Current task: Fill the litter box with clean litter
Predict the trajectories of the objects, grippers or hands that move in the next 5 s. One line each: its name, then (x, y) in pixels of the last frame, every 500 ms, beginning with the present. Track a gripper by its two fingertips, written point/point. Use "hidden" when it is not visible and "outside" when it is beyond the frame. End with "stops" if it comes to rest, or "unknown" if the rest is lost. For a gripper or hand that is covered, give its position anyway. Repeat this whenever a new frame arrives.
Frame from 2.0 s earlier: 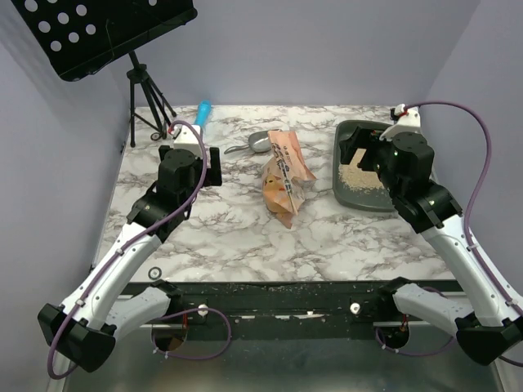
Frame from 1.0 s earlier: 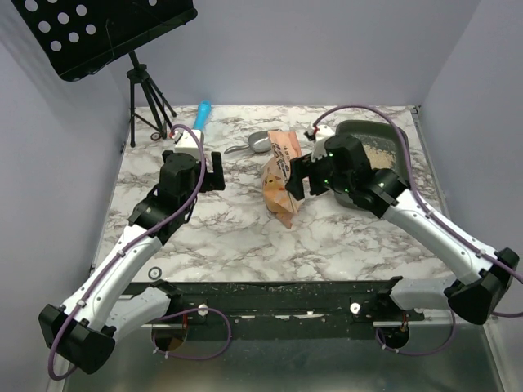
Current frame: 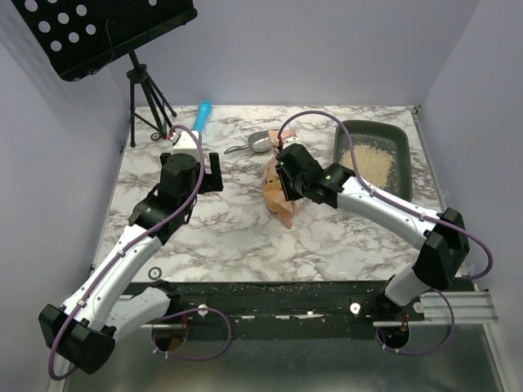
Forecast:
long bag clip: (286, 176) (297, 185) (319, 220) (326, 244) stops
robot's left gripper: (188, 170)/(219, 170) (189, 170)/(219, 170) (189, 170)/(219, 171) (190, 171)/(220, 171) (191, 171)/(221, 171) (191, 171)/(221, 171) (194, 171)/(224, 173) (204, 171)/(233, 174) (205, 170)/(234, 174) stops
robot's right gripper: (286, 191)/(293, 188) (298, 183)/(298, 183) (329, 230)/(329, 230) (333, 246)/(333, 246) (330, 242)/(336, 242) (312, 219)/(333, 219) (311, 149)/(333, 155) (300, 146)/(317, 150) (291, 151)/(301, 153) (293, 161)/(293, 161) (279, 147)/(279, 147)

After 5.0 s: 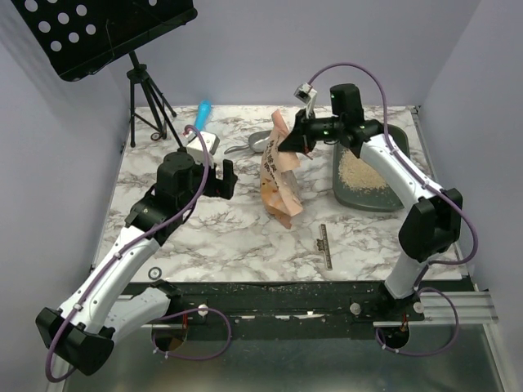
orange litter bag: (279, 173) (278, 195) (273, 225) (269, 225) (266, 226) (260, 219) (252, 207) (248, 216) stops
robot's left gripper: (209, 167)/(237, 176) (231, 149)/(248, 177) (255, 173)/(260, 205) (270, 208)/(270, 210) (250, 202)/(250, 202) (239, 191)/(239, 191) (241, 179)/(241, 179) (242, 206)/(242, 206) (227, 204)/(227, 204) (223, 203)/(223, 203) (222, 203)/(222, 203)
robot's right gripper: (279, 148)/(279, 148) (275, 178)/(275, 178) (275, 208)/(275, 208) (277, 210)/(277, 210) (293, 183)/(298, 163) (298, 180)/(305, 163) (300, 172)/(308, 156) (291, 184)/(295, 166) (280, 197)/(279, 179) (263, 201)/(261, 185) (254, 209)/(250, 193)

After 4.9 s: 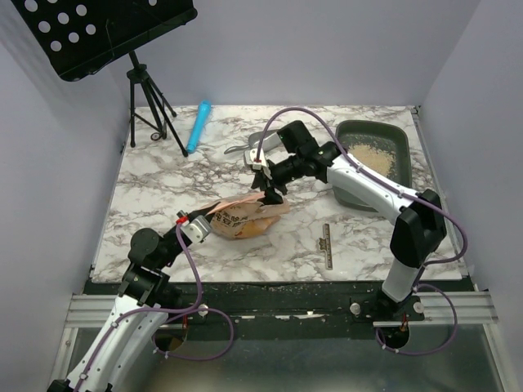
orange litter bag: (247, 216) (247, 216) (248, 216) (252, 215) (259, 218) stops
robot's right gripper: (255, 206)/(251, 190) (252, 217)/(248, 202) (254, 209)/(254, 208) (257, 188)/(257, 188) (282, 198)/(282, 198) (289, 196)/(295, 192) (282, 151)/(298, 143) (266, 132)/(281, 132) (269, 145)/(281, 152) (267, 150)/(277, 161) (267, 145)/(275, 156)

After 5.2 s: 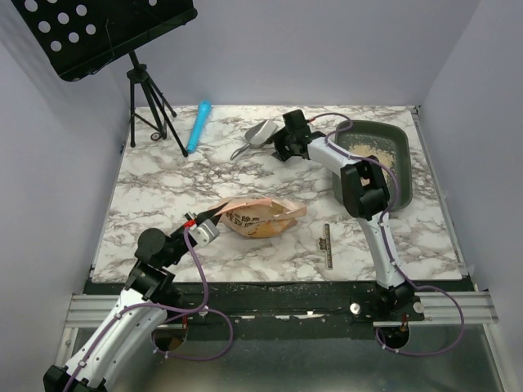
metal scoop: (257, 136) (257, 136) (257, 136) (257, 136) (257, 136) (257, 136) (257, 136) (258, 135) (259, 136) (272, 125) (305, 99)
robot's left gripper: (229, 204)/(229, 204) (229, 204)/(229, 204) (229, 199)/(230, 201) (219, 158)/(241, 190) (222, 164)/(243, 191) (221, 165)/(243, 192) (220, 167)/(242, 194) (218, 170)/(240, 196) (215, 171)/(238, 197) (215, 168)/(238, 194) (221, 141)/(245, 169)
robot's right gripper: (267, 144)/(273, 154) (269, 150)/(269, 150) (277, 128)/(287, 137) (271, 119)/(281, 128) (268, 127)/(277, 136) (265, 129)/(274, 138) (264, 137)/(271, 144) (266, 140)/(266, 140) (266, 143)/(266, 143) (281, 128)/(281, 128) (322, 89)/(322, 89)

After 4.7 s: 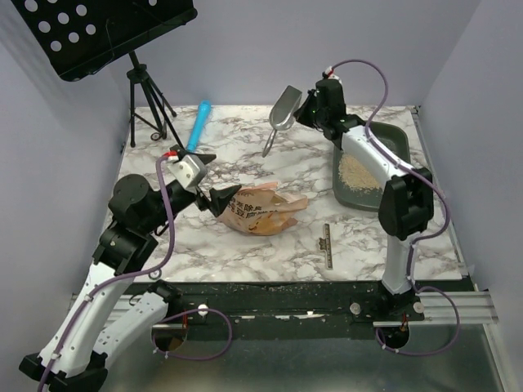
metal scoop: (283, 114) (325, 87) (307, 165) (303, 186) (287, 188) (280, 193) (275, 199) (258, 184) (245, 160) (250, 156) (253, 157)
robot's left gripper: (218, 156)/(241, 184) (230, 145)/(251, 172) (243, 147)/(261, 169) (246, 162)/(264, 179) (258, 171)/(274, 188) (261, 177)/(270, 187) (263, 184)/(263, 184) (236, 166)/(236, 166) (224, 153)/(224, 153) (230, 147)/(230, 147) (233, 148)/(233, 148)
robot's right gripper: (295, 114)/(295, 114) (339, 81)/(339, 81) (316, 150)/(316, 150) (311, 171)/(311, 171) (289, 168)/(289, 168) (278, 177)/(278, 177) (280, 181)/(280, 181) (282, 160)/(296, 143) (289, 115)/(304, 111) (302, 129)/(310, 127) (297, 141)/(300, 135)

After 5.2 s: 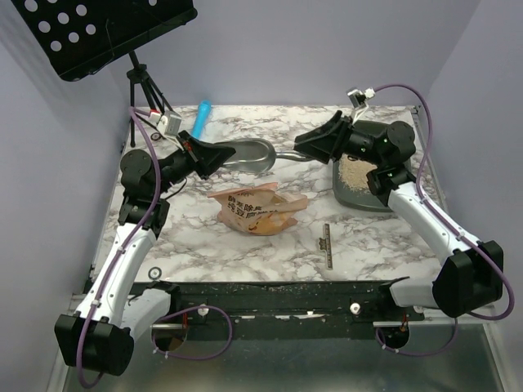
metal scoop: (253, 156) (252, 153) (252, 153) (254, 152) (267, 148) (294, 158) (306, 179) (307, 188) (294, 191) (286, 196) (276, 202)
robot's left gripper: (234, 147)/(234, 147) (233, 145)/(233, 145) (232, 145)/(232, 145) (232, 145)/(233, 146) (224, 154)/(237, 164) (229, 177)/(246, 198) (242, 188)/(255, 206) (242, 205)/(242, 205) (237, 202)/(237, 202) stops
robot's right gripper: (294, 146)/(295, 139) (285, 154)/(285, 147) (284, 154)/(284, 149) (285, 153)/(285, 151) (303, 147)/(305, 145) (325, 165)/(328, 162) (333, 182)/(337, 180) (328, 188)/(332, 186) (314, 190)/(317, 186) (303, 196)/(305, 191) (285, 193)/(288, 189)

